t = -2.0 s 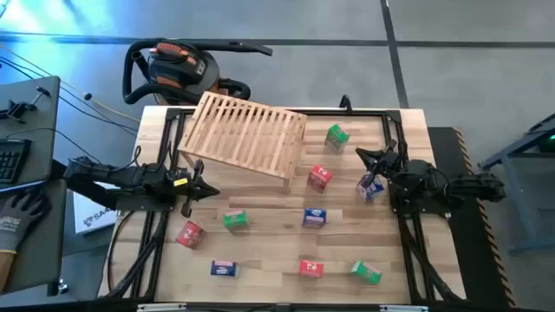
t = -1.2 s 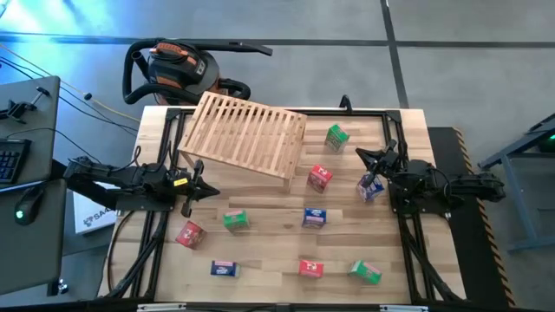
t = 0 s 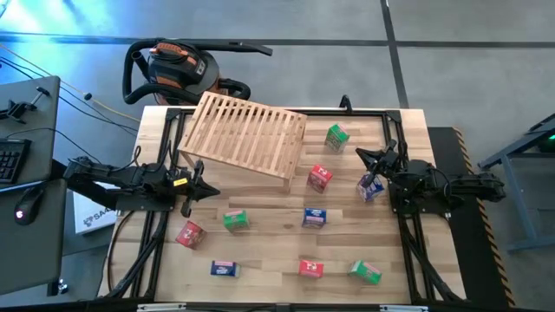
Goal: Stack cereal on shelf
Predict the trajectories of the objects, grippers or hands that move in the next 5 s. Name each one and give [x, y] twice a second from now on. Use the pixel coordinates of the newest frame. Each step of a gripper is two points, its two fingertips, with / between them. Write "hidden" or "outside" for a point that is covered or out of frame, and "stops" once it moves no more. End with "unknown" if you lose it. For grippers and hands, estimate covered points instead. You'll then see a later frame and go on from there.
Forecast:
red cereal box: [319, 179] [319, 179] [319, 179] [319, 179] [319, 179] [319, 179] [318, 179] [317, 179] [316, 135] [283, 112] [270, 107]
robot's left gripper: [220, 193]/[220, 193] [219, 191]/[218, 191] [218, 188]/[218, 188] stops
robot's right gripper: [356, 149]/[356, 149] [356, 149]/[356, 149] [363, 144]/[363, 144] [353, 150]/[353, 149] [318, 175]/[323, 165] [315, 179]/[325, 167] [317, 182]/[325, 173] [319, 179]/[324, 174] [319, 137]/[324, 130] [283, 101]/[286, 93] [277, 112]/[279, 105]

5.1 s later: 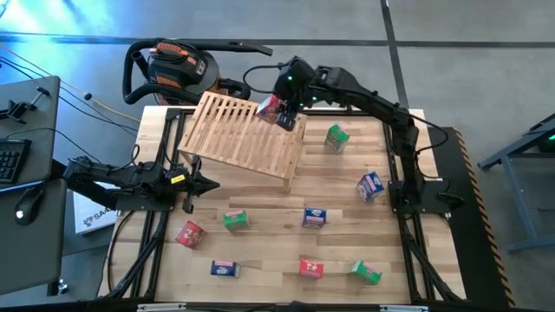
red cereal box: [270, 109] [265, 112] [263, 113] [263, 111] [258, 108] [258, 107] [259, 107] [257, 106] stops
robot's right gripper: [276, 112]/[279, 105] [271, 115]/[274, 108] [270, 115]/[273, 107] [263, 111]/[268, 99] [255, 103]/[260, 90] [258, 101]/[262, 89] [279, 113]/[279, 112] [272, 117]/[272, 117] [265, 118]/[265, 118] [301, 127]/[301, 127] [333, 135]/[334, 133]

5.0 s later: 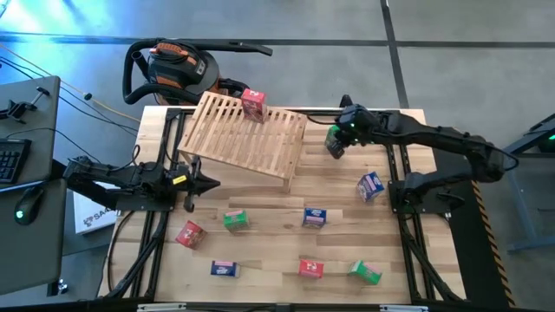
green cereal box: [336, 139] [336, 139] [335, 138] [330, 129] [321, 115] [295, 115] [284, 115] [277, 114] [273, 112] stops
robot's right gripper: [333, 135]/[334, 133] [337, 138]/[349, 128] [334, 138]/[346, 130] [335, 138]/[340, 134] [326, 120]/[331, 114] [299, 117]/[303, 110] [282, 117]/[285, 110] [277, 113]/[283, 100] [295, 117]/[298, 107] [289, 127]/[289, 126] [281, 120]/[281, 120]

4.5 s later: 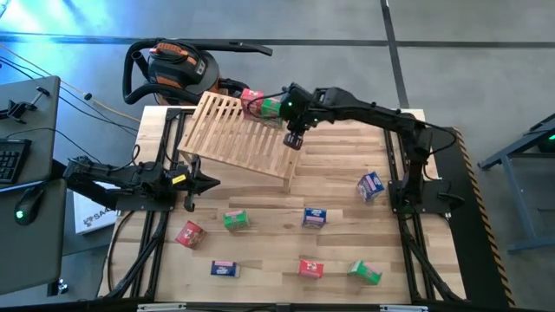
blue cereal box: [314, 218] [314, 218] [314, 218] [314, 218] [314, 218] [314, 218] [314, 218] [314, 218] hidden hidden [297, 179]
robot's right gripper: [289, 127]/[289, 126] [281, 120]/[281, 120] [280, 119]/[280, 119] [281, 120]/[281, 120] [280, 121]/[280, 121] [279, 117]/[279, 117] [300, 149]/[300, 149] [312, 209]/[315, 198] [313, 225]/[317, 207] [310, 223]/[313, 211] [306, 210]/[307, 201]

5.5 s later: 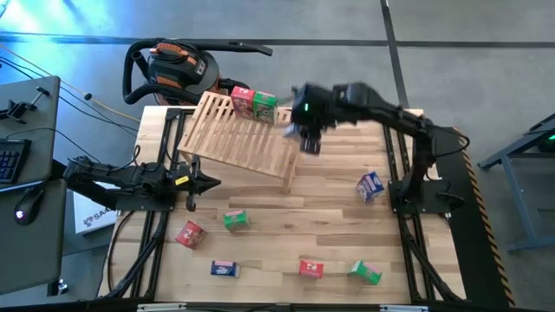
blue cereal box: [297, 130] [293, 115] [294, 115] [295, 114] [295, 114] [290, 112] stops
robot's right gripper: [300, 132]/[302, 123] [298, 120]/[301, 111] [294, 116]/[298, 105] [290, 109]/[295, 94] [314, 117]/[314, 117] [304, 114]/[304, 114] [298, 113]/[298, 113] [300, 119]/[300, 119] [300, 140]/[300, 140] [305, 156]/[305, 156] [307, 161]/[307, 161]

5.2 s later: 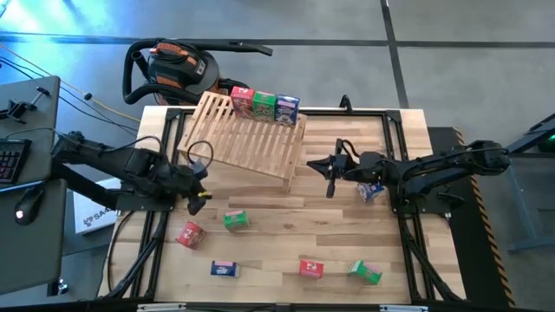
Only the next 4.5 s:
robot's left gripper: [211, 197]/[211, 197] [192, 215]/[195, 219] [175, 231]/[184, 240] [170, 238]/[183, 247] [173, 232]/[186, 241] [178, 226]/[192, 235] [182, 226]/[191, 233] [188, 210]/[195, 217] [180, 229]/[191, 239] [183, 229]/[194, 238]

